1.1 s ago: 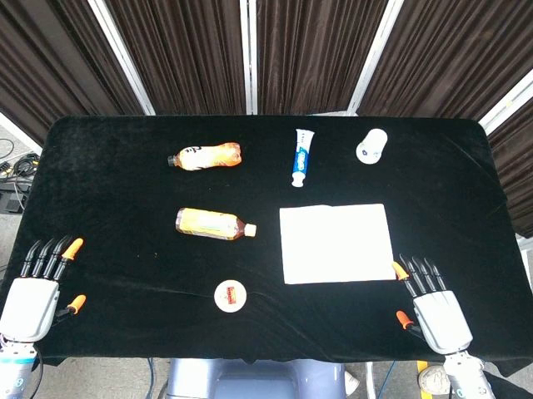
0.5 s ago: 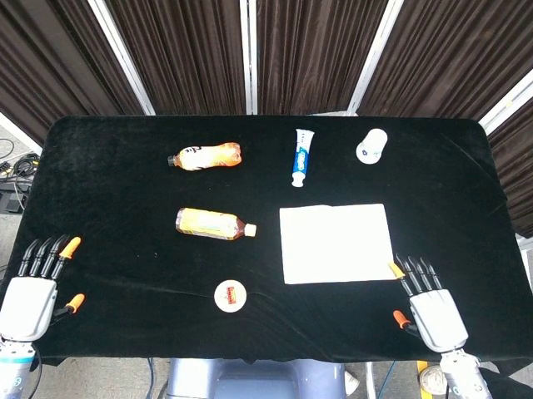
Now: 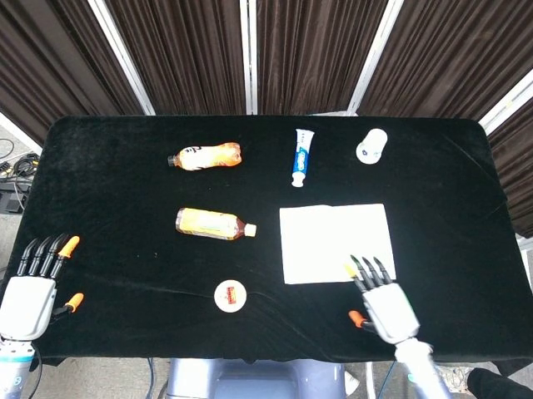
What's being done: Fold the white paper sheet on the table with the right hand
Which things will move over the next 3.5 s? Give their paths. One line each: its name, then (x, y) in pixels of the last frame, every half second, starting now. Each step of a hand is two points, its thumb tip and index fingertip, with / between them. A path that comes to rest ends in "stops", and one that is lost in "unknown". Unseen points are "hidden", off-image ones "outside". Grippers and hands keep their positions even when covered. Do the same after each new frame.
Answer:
white paper booklet with yellow cover: (336, 244) (336, 244) (336, 244) (336, 243) (338, 239) (350, 235) (363, 237) (365, 239)
right robot hand: (350, 312)/(346, 264) (321, 299)/(316, 253) (314, 290)/(311, 245) (310, 285)/(309, 240) (312, 273)/(310, 232) (330, 263)/(328, 225) (362, 267)/(364, 224) (377, 268)/(385, 227)

